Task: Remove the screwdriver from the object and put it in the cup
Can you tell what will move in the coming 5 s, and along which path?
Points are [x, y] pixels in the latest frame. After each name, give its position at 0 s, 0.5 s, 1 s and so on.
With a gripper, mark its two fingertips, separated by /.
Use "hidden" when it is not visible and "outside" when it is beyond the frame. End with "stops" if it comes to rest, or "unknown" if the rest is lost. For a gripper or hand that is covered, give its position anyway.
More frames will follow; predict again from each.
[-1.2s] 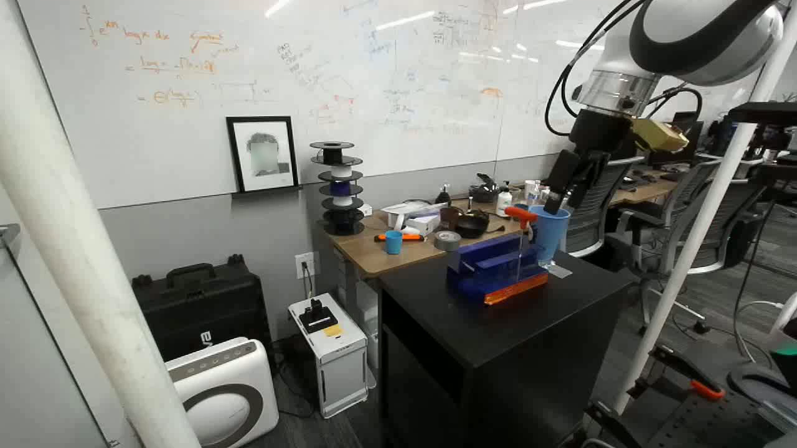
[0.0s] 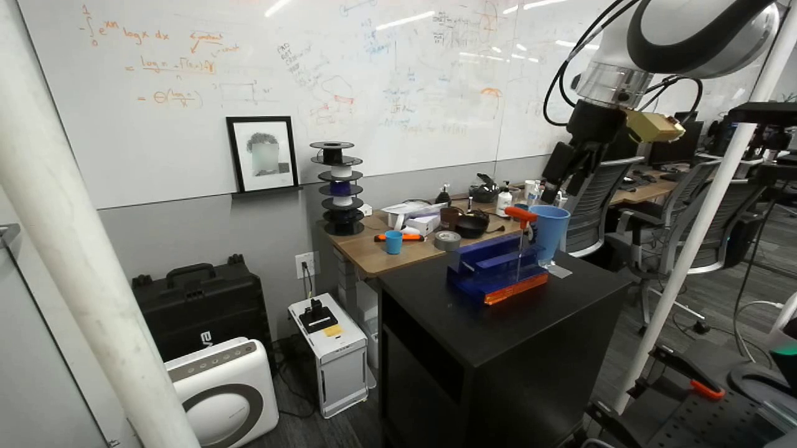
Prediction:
orange T-handle screwdriver: [521, 240] [521, 240] [521, 240] [520, 238] [519, 221] [537, 178] [557, 163] [551, 182] [537, 214] [534, 227] [534, 227]
gripper: [569, 196]/[547, 203] [556, 192]/[531, 197] [533, 213]/[511, 217] [520, 230]/[513, 232] [517, 213]/[512, 214] [531, 164]/[526, 165] [568, 146]/[563, 147] [548, 161]/[543, 162] [544, 179]/[529, 181] [561, 156]/[531, 158] [579, 140]/[549, 140]

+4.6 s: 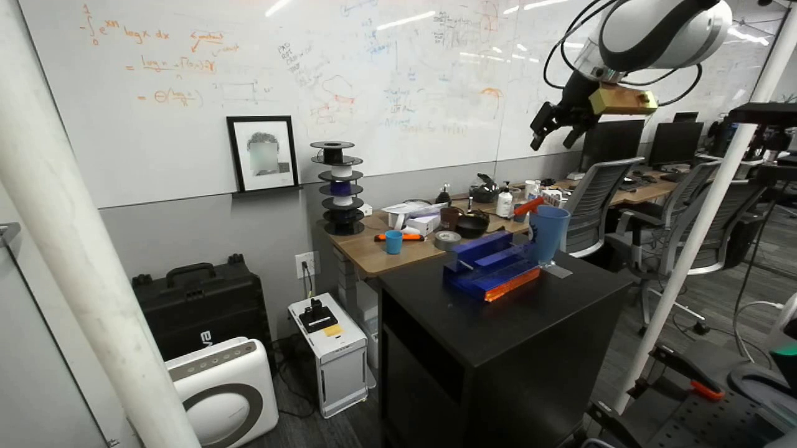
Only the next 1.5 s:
gripper: [564, 148]/[534, 151] [580, 140]/[550, 140] stops

